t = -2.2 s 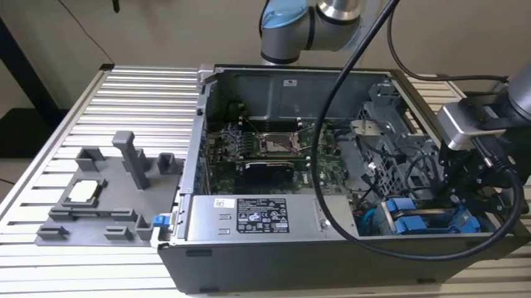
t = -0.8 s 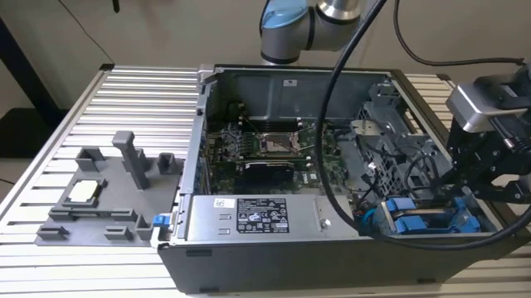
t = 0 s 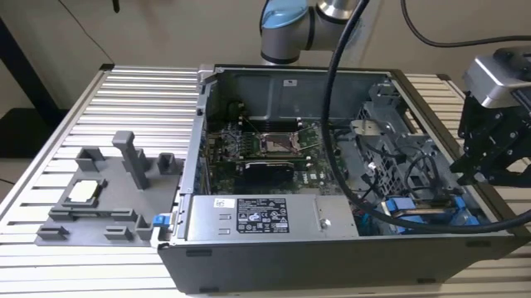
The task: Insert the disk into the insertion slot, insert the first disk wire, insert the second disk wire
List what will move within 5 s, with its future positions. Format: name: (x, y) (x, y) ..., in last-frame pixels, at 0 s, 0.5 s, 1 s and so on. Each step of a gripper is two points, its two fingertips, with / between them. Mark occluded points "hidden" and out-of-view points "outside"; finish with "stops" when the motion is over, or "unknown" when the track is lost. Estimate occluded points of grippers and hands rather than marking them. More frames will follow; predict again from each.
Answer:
gripper: (458, 169)/(465, 179) (458, 168)/(465, 179) (455, 166)/(461, 176) (446, 160)/(452, 170) (435, 152)/(441, 161) (422, 146)/(427, 155) (411, 146)/(416, 155) (404, 147)/(410, 156) (400, 150)/(406, 159) (398, 150)/(403, 159) (396, 153)/(401, 161)

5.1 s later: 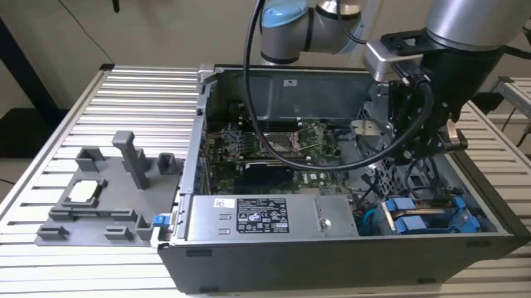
black disk cable: (377, 151) (377, 151) (377, 151) (377, 151) (377, 151) (377, 151) (379, 152) (384, 154) (388, 155) stops
gripper: (395, 153)/(401, 162) (395, 153)/(401, 162) (396, 154)/(400, 161) (397, 156)/(399, 159) (397, 156)/(399, 159) (398, 157)/(400, 160) (404, 164)/(406, 167) (412, 173)/(414, 177) (419, 183)/(421, 187) (416, 178)/(419, 182) (416, 175)/(419, 179)

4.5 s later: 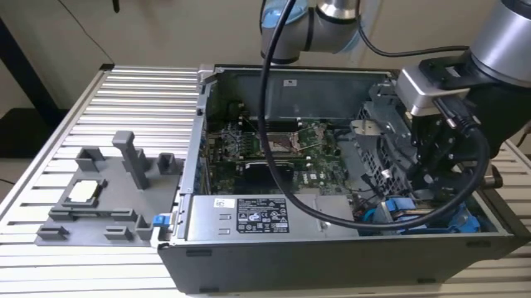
black disk cable: (390, 155) (392, 155) (393, 156) (395, 156) (396, 156) (398, 157) stops
gripper: (416, 178)/(419, 182) (416, 175)/(419, 179) (420, 175)/(422, 179) (423, 177)/(425, 181) (426, 181)/(429, 185) (429, 186)/(431, 190) stops

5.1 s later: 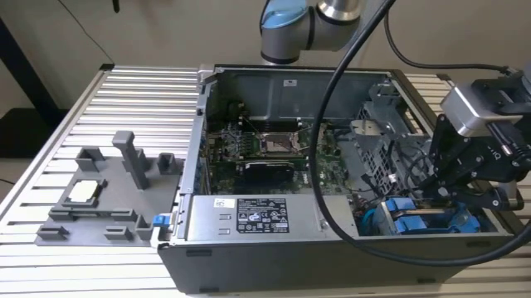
gripper: (427, 188)/(429, 192) (427, 189)/(429, 193) (428, 190)/(430, 194) (428, 191)/(430, 195) (429, 192)/(431, 196) (428, 193)/(430, 197) (428, 194)/(430, 198) (427, 193)/(430, 199) (431, 186)/(435, 195) (439, 176)/(444, 186) (446, 168)/(451, 178)

